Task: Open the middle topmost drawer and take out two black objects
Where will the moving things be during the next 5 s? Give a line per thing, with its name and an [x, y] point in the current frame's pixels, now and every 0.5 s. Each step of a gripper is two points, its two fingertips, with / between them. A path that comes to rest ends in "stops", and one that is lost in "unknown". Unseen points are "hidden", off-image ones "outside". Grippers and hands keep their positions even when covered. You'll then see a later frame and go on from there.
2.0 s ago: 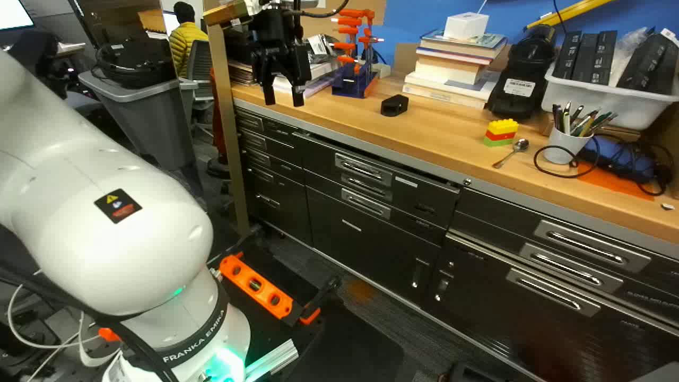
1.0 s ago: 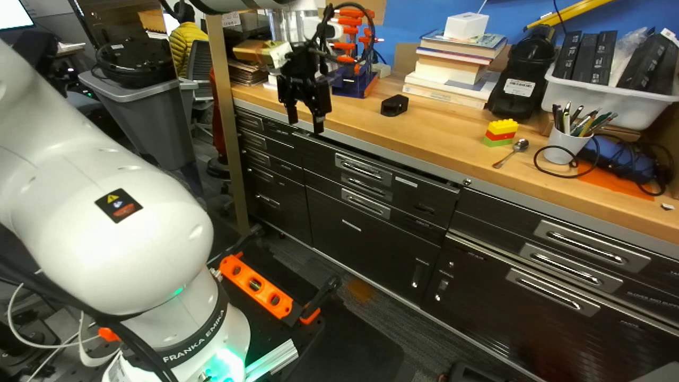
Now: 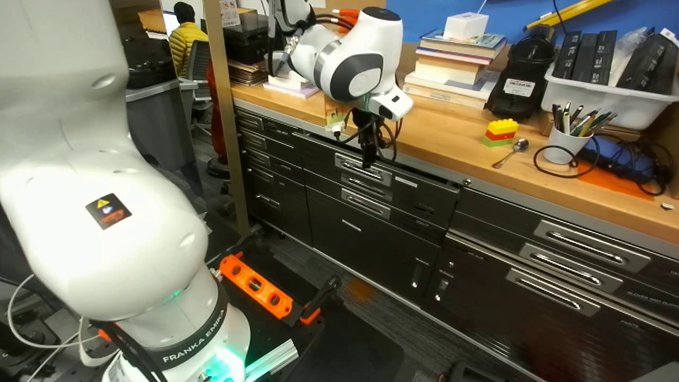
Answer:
black metal drawer: [372, 175] [372, 175] [372, 175] [372, 175] [372, 175] [372, 175] [371, 177] [368, 180] [363, 185] [358, 189] [354, 194]
flat black silver-edged case: hidden hidden hidden hidden hidden hidden hidden hidden [425, 172] [421, 178] [416, 184]
gripper: [366, 167]/[362, 144] [376, 168]/[380, 144] [376, 173]/[381, 148] [373, 180]/[380, 156] [368, 181]/[379, 157] [368, 186]/[381, 163] [369, 193]/[381, 171] [372, 212]/[386, 189] [372, 240]/[387, 217] [370, 241]/[385, 221] [369, 256]/[387, 240]

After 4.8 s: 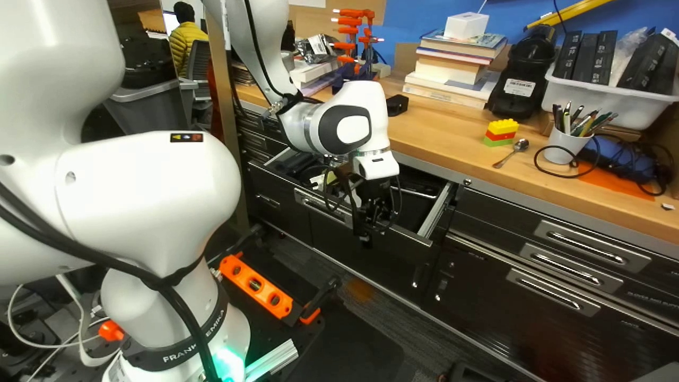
black plastic bracket: [338, 185] [329, 192] [321, 198] stops
flat black silver-edged case: [418, 181] [412, 187] [407, 192] stops
gripper: [370, 248]/[386, 231] [373, 250]/[387, 232] [357, 208]/[362, 189] [339, 188]/[334, 169] [321, 188]/[307, 170] [311, 197]/[290, 180] [324, 214]/[301, 198] [326, 208]/[302, 194] [327, 204]/[303, 190] [331, 205]/[311, 189] [325, 206]/[313, 195]

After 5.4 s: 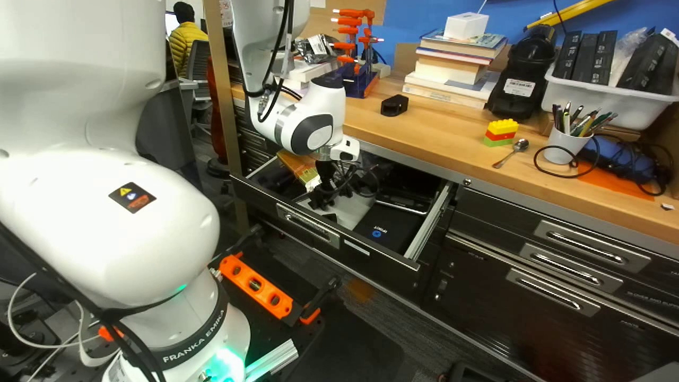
black plastic bracket: [321, 197] [336, 184] [357, 139] [383, 123] [408, 116] [423, 122] stops
gripper: [324, 205]/[317, 198] [339, 191]/[333, 185] [361, 144]/[355, 139] [386, 117]/[380, 112] [416, 123]/[411, 118] [427, 126]/[422, 121] [423, 129]/[411, 118] [400, 131]/[387, 119] [379, 148]/[362, 137] [370, 174]/[351, 161] [368, 181]/[348, 167]

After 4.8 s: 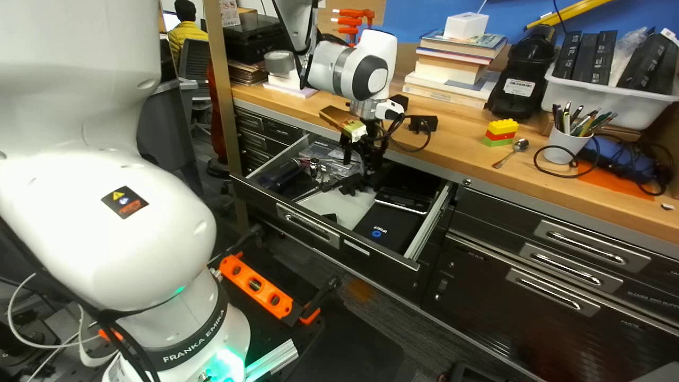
gripper: [367, 180]/[347, 166] [371, 182]/[350, 168] [375, 179]/[353, 166] [378, 179]/[356, 166] [383, 181]/[361, 167] [387, 185]/[366, 172] [388, 185]/[366, 172] [386, 184]/[364, 170] [382, 184]/[361, 170] [382, 187]/[361, 173] [385, 192]/[363, 179]

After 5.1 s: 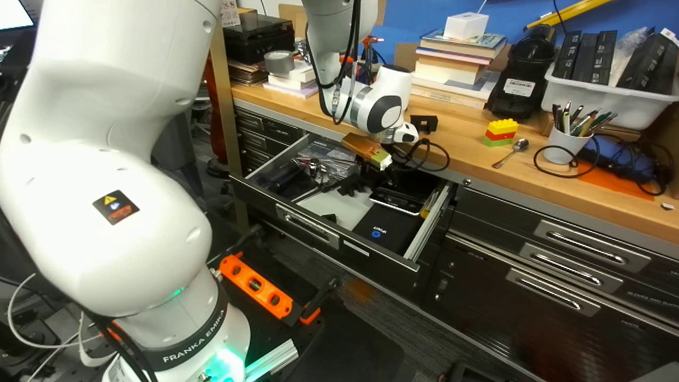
black rectangular box: [373, 177] [368, 176] [358, 176] [355, 175] [357, 176] [362, 175] [366, 174] [367, 177] [374, 169] [397, 143] [425, 129]
gripper: [385, 192]/[363, 179] [380, 191]/[358, 179] [364, 190]/[341, 180] [356, 189]/[334, 179] [363, 189]/[343, 177] [368, 188]/[353, 176] [366, 188]/[359, 180] [366, 193]/[359, 186] [364, 184]/[357, 177] [385, 157]/[378, 150] [418, 134]/[411, 126]

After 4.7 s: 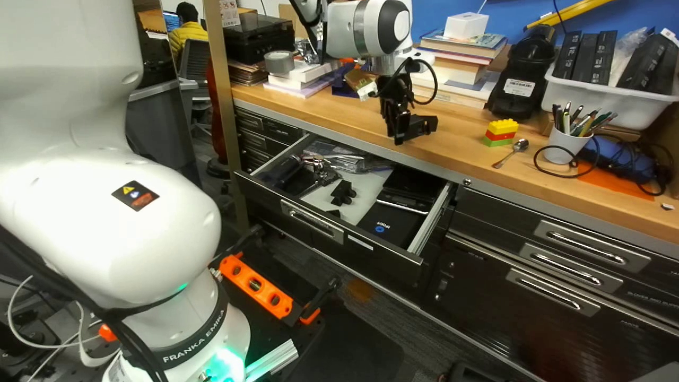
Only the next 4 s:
black rectangular box: [411, 129] [438, 129] [462, 130] [464, 131] stops
gripper: [400, 144]/[393, 137] [433, 133]/[426, 126] [452, 147]/[446, 139] [455, 146]/[449, 137] [457, 144]/[446, 130] [446, 126]/[434, 113] [416, 104]/[400, 93] [367, 90]/[342, 77] [330, 71]/[299, 56]

